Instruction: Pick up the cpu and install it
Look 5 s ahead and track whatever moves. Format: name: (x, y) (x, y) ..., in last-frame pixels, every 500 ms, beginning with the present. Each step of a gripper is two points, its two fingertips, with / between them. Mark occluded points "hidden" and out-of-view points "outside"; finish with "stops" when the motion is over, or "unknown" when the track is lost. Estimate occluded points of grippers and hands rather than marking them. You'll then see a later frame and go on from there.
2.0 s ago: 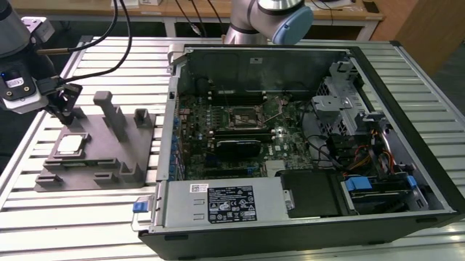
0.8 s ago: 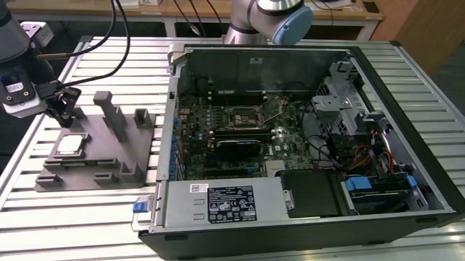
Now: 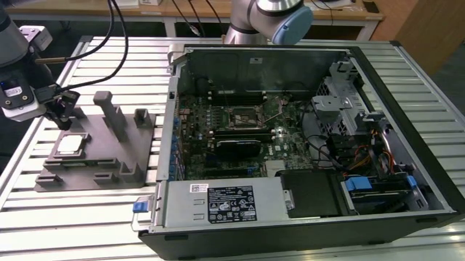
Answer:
gripper: (75, 132)/(75, 132) (75, 134)/(74, 134) (75, 137)/(74, 137) (75, 140)/(75, 140) (76, 142)/(76, 142) (76, 144)/(76, 144) stops

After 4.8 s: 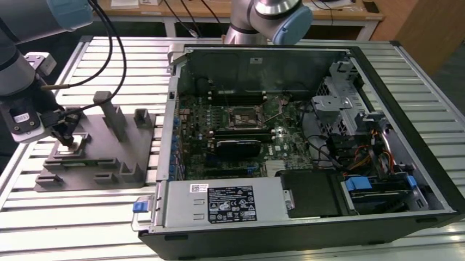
gripper: (77, 147)/(77, 147) (77, 147)/(77, 147) (82, 148)/(73, 147) (85, 147)/(69, 147) (88, 147)/(64, 147) (90, 147)/(63, 147) (90, 148)/(64, 148) stops

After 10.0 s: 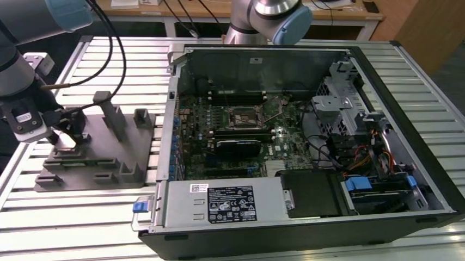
silver square CPU: (68, 141) (65, 139) (62, 137) (60, 135) (58, 133) (57, 131) (55, 128) (52, 126) (50, 124) (48, 122) (46, 119)
gripper: (86, 146)/(67, 147) (85, 144)/(65, 145) (83, 143)/(63, 143) (82, 141)/(62, 141) (81, 139)/(60, 140) (79, 137)/(58, 138) (78, 136)/(57, 136) (76, 134)/(55, 134) (75, 132)/(53, 132) (73, 130)/(51, 130) (71, 127)/(49, 128)

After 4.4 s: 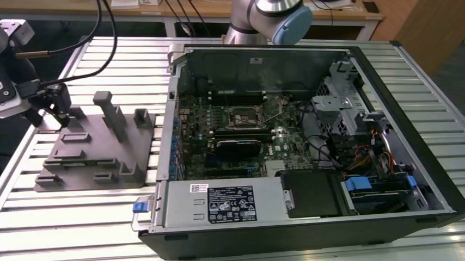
silver square CPU: (49, 123) (47, 120) (45, 117) (43, 115) (41, 112) (38, 109) (35, 106) (33, 103) (30, 100) (26, 97) (23, 94)
gripper: (73, 130)/(52, 130) (72, 128)/(50, 128) (70, 126)/(48, 126) (68, 123)/(45, 123) (65, 120)/(43, 121) (63, 117)/(40, 118) (61, 114)/(37, 115) (59, 112)/(35, 112) (56, 109)/(32, 109) (54, 106)/(30, 106) (52, 103)/(27, 104)

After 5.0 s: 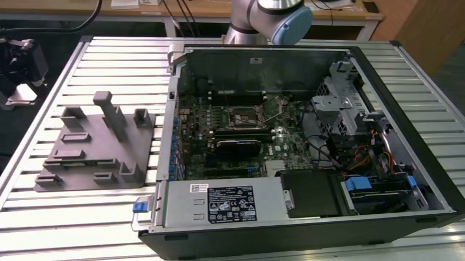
silver square CPU: (23, 94) (20, 90) (16, 86) (13, 81) (9, 77) (6, 72) (4, 70) (4, 70) (7, 70) (13, 70) (19, 70)
gripper: (52, 103)/(27, 104) (49, 100)/(24, 100) (46, 96)/(20, 96) (43, 92)/(17, 92) (40, 88)/(13, 88) (37, 84)/(9, 84) (34, 81)/(7, 82) (34, 81)/(7, 81) (38, 81)/(10, 81) (44, 81)/(16, 81) (50, 81)/(22, 81)

